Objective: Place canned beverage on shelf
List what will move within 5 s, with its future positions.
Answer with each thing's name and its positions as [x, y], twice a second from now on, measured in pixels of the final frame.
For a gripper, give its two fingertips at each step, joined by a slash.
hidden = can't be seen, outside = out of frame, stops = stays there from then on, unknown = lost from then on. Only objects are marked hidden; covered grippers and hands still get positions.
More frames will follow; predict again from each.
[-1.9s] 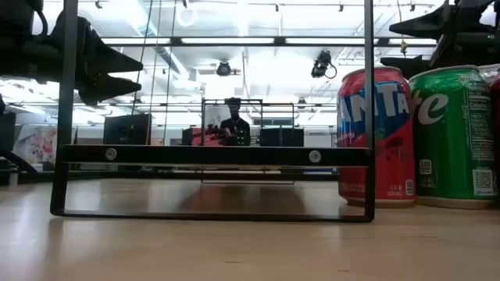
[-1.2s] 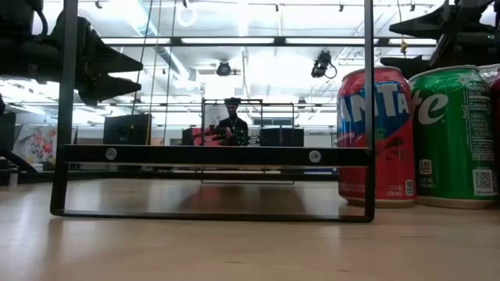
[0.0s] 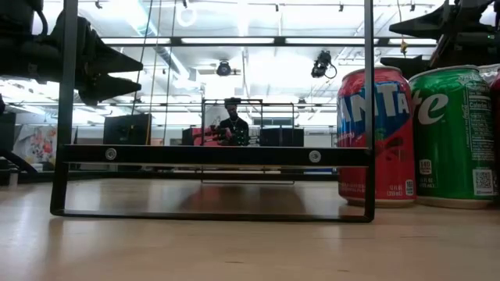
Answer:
robot's left gripper: [141, 87]/[142, 68] [141, 87]/[142, 64] [140, 90]/[143, 61] [141, 75]/[143, 45] [161, 55]/[161, 29] [194, 40]/[201, 10] [242, 49]/[253, 23] [268, 48]/[281, 17] [295, 44]/[320, 3] [315, 77]/[344, 51] [311, 89]/[328, 77]
robot's right gripper: [389, 29]/[380, 61] [389, 29]/[380, 61] [392, 21]/[382, 54] [388, 24]/[382, 51] [383, 28]/[379, 52] [378, 51]/[374, 73] [379, 65]/[374, 87] [378, 68]/[376, 86] [377, 83]/[377, 98] [377, 86]/[377, 98] [378, 96]/[381, 108]

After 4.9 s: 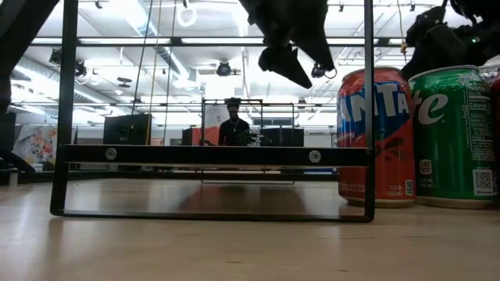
robot's left gripper: [310, 87]/[331, 72] [320, 86]/[328, 75] [327, 97]/[337, 94] [324, 100]/[329, 98] [327, 99]/[325, 100] [334, 99]/[339, 95] [342, 85]/[352, 80] [353, 107]/[365, 99] [359, 123]/[369, 118] [364, 129]/[372, 124] [356, 123]/[364, 118]
robot's right gripper: [380, 92]/[382, 104] [383, 96]/[387, 104] [426, 112]/[419, 120] [424, 130]/[418, 134] [383, 137]/[384, 140] [376, 128]/[381, 127] [363, 125]/[373, 125] [368, 122]/[377, 126] [373, 125]/[381, 128] [370, 123]/[379, 127] [368, 116]/[377, 120]

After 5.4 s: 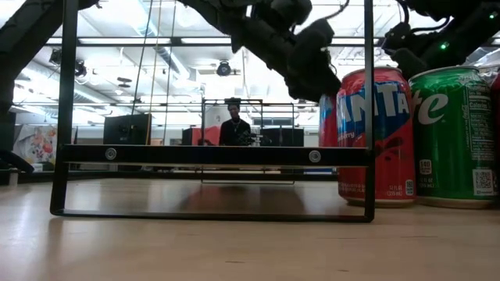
red Fanta can: [337, 127] [315, 104] [286, 104] [257, 110] [235, 121] [226, 130] stops
robot's left gripper: [341, 104]/[348, 97] [321, 81]/[325, 72] [290, 82]/[290, 71] [259, 88]/[264, 78] [232, 109]/[239, 102] [225, 116]/[233, 111] [225, 118]/[233, 111] [222, 86]/[230, 79] [251, 50]/[253, 23] [259, 47]/[259, 15] [252, 60]/[249, 33]
robot's right gripper: [369, 110]/[379, 114] [376, 107]/[384, 111] [369, 101]/[375, 108] [369, 100]/[374, 108] [365, 93]/[370, 103] [365, 94]/[370, 103] [365, 94]/[370, 103] [365, 93]/[370, 103] [364, 88]/[366, 99] [382, 68]/[366, 85] [401, 79]/[370, 90]

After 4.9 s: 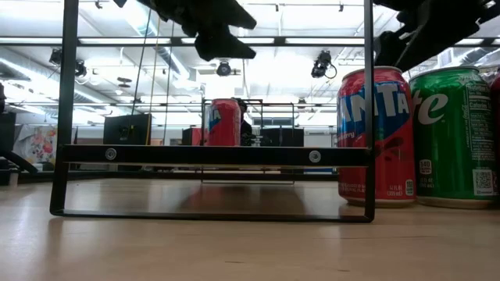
white and pink can: hidden hidden hidden [341, 150] [334, 158] hidden hidden hidden hidden hidden hidden
robot's left gripper: [255, 56]/[253, 27] [251, 61]/[250, 35] [254, 57]/[253, 30] [268, 69]/[275, 47] [276, 61]/[285, 39] [275, 65]/[279, 46] [274, 66]/[278, 52] [261, 60]/[259, 47] stops
robot's right gripper: [396, 71]/[367, 85] [405, 107]/[374, 111] [355, 133]/[354, 131] [339, 106]/[339, 110] [350, 134]/[346, 132] [387, 130]/[368, 132] [426, 151]/[391, 153] [415, 157]/[387, 160] [406, 153]/[386, 154] [397, 150]/[381, 150] [391, 154]/[371, 153]

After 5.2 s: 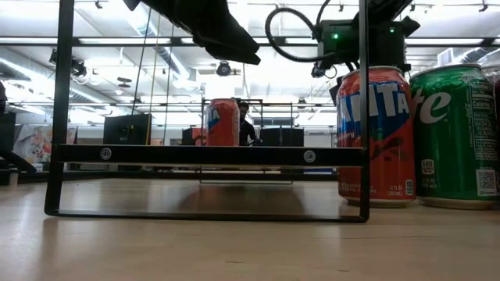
white and pink can: hidden hidden hidden [313, 95] [308, 85] [307, 82] [302, 85] [293, 88] [284, 91] [285, 93] [287, 96]
robot's left gripper: [260, 62]/[257, 50] [261, 60]/[257, 49] [260, 54]/[261, 44] [273, 37]/[279, 22] [295, 39]/[298, 27] [307, 64]/[305, 57] [309, 67]/[307, 64] [307, 70]/[306, 67] [287, 78]/[290, 68] [258, 86]/[275, 79] [281, 76]/[299, 63]
robot's right gripper: [396, 159]/[373, 157] [397, 171]/[377, 168] [351, 128]/[340, 129] [315, 91]/[310, 97] [309, 77]/[301, 86] [310, 76]/[301, 86] [308, 75]/[301, 85] [308, 71]/[301, 85] [331, 66]/[326, 80] [339, 70]/[332, 83] [339, 65]/[331, 76]

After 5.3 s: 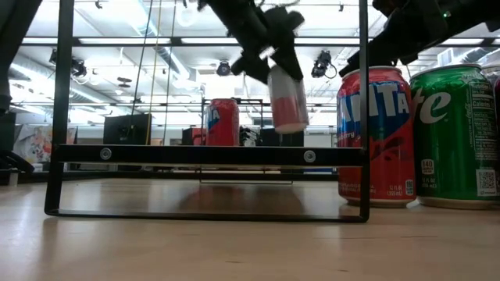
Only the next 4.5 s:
white and pink can: [288, 98] [283, 125] [279, 130] [277, 131] stops
robot's left gripper: [282, 88]/[300, 80] [279, 112]/[297, 108] [276, 116]/[293, 114] [273, 117]/[291, 115] [272, 117]/[290, 116] [272, 117]/[290, 116] [271, 116]/[289, 113] [272, 102]/[292, 98] [281, 73]/[297, 70] [298, 70]/[305, 72]

